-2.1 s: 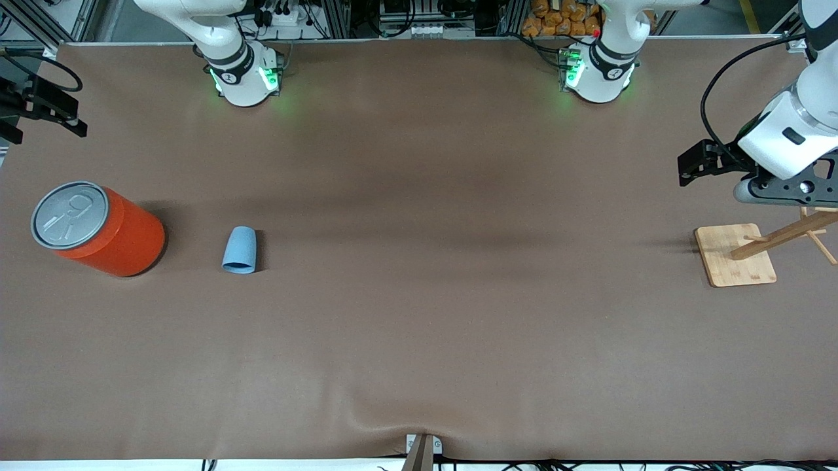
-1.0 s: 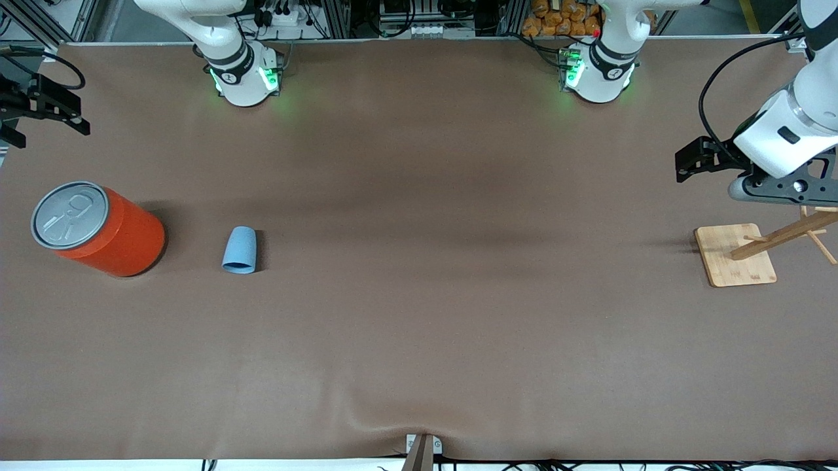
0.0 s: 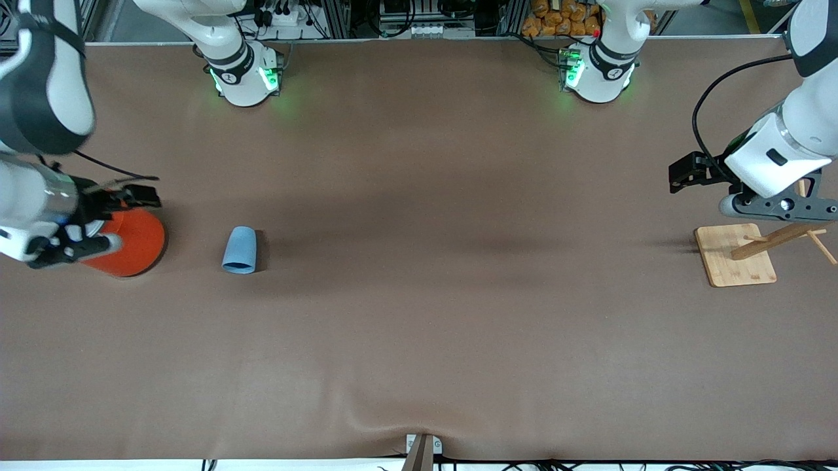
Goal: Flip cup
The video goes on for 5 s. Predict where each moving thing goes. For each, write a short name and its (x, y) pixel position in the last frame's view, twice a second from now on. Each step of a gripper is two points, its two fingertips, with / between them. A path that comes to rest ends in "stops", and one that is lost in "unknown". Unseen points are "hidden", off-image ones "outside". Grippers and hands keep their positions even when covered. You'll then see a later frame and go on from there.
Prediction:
blue cup: (240, 250) (240, 250) (240, 250) (240, 250) (248, 253) (316, 263) (406, 254) (459, 230) (465, 225) stops
robot's left gripper: (673, 189)/(727, 193) (673, 190)/(727, 194) (675, 190)/(728, 194) (675, 192)/(729, 196) (676, 192)/(730, 196) (672, 197)/(724, 201) (671, 206)/(724, 210) (675, 210)/(727, 213) (672, 245)/(708, 242) (604, 240)/(624, 235) (557, 236)/(578, 230)
robot's right gripper: (111, 214)/(156, 202) (179, 235)/(215, 227) (209, 245)/(242, 237) (221, 250)/(253, 243) (230, 247)/(256, 241) (292, 263)/(319, 249) (400, 255)/(417, 230) (457, 242)/(460, 216) stops

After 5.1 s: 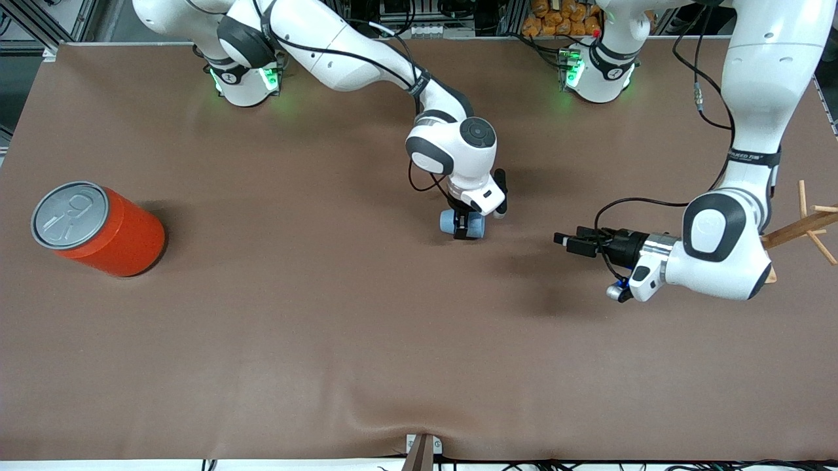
blue cup: (462, 224) (462, 225) (462, 222) (463, 214) (463, 205) (462, 196) (461, 191) (461, 188) stops
robot's left gripper: (554, 237)/(575, 230) (531, 244)/(552, 233) (508, 238)/(532, 226) (467, 242)/(491, 230) (456, 240)/(481, 229) (457, 243)/(482, 231) (468, 211)/(495, 201) (464, 197)/(491, 187) (456, 191)/(483, 183) (447, 195)/(473, 186) (444, 195)/(458, 190)
robot's right gripper: (457, 237)/(457, 214) (455, 239)/(456, 210) (451, 221)/(455, 189) (376, 251)/(396, 215) (237, 280)/(274, 243) (111, 272)/(160, 240) (78, 213)/(132, 200) (40, 170)/(93, 165) (40, 163)/(97, 159) (25, 143)/(85, 138) (20, 138)/(80, 134)

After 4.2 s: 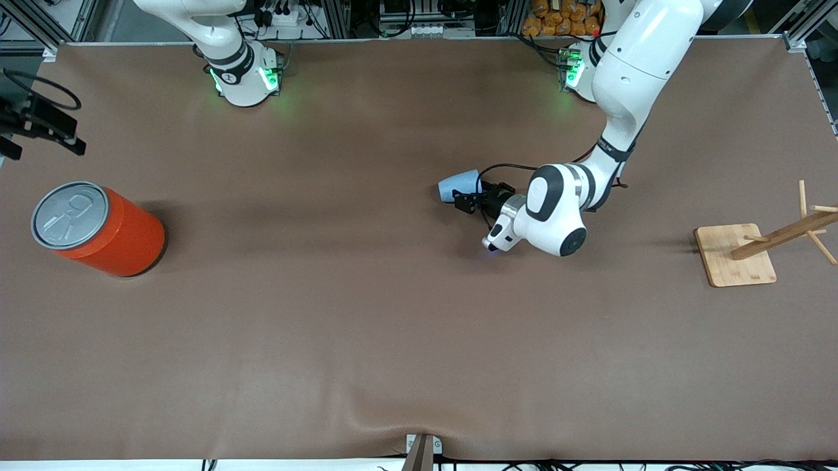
blue cup: (460, 187) (457, 187) (455, 186) (456, 184) (486, 214) (578, 252) (602, 264) stops
robot's left gripper: (453, 192)/(479, 184) (444, 196)/(466, 188) (445, 195)/(457, 190) (448, 191)/(450, 190) (471, 215)/(472, 215) (588, 266)/(590, 265) (595, 278)/(597, 277) (611, 296)/(636, 281) (679, 226)/(732, 220) (709, 161)/(768, 170) (690, 165)/(748, 177)
robot's right gripper: (23, 153)/(82, 149) (23, 141)/(83, 136) (22, 138)/(81, 134) (22, 138)/(82, 134) (23, 139)/(82, 134) (23, 139)/(83, 134) (29, 139)/(88, 134) (28, 139)/(88, 134) (36, 144)/(94, 139) (52, 155)/(107, 150) (51, 155)/(107, 151)

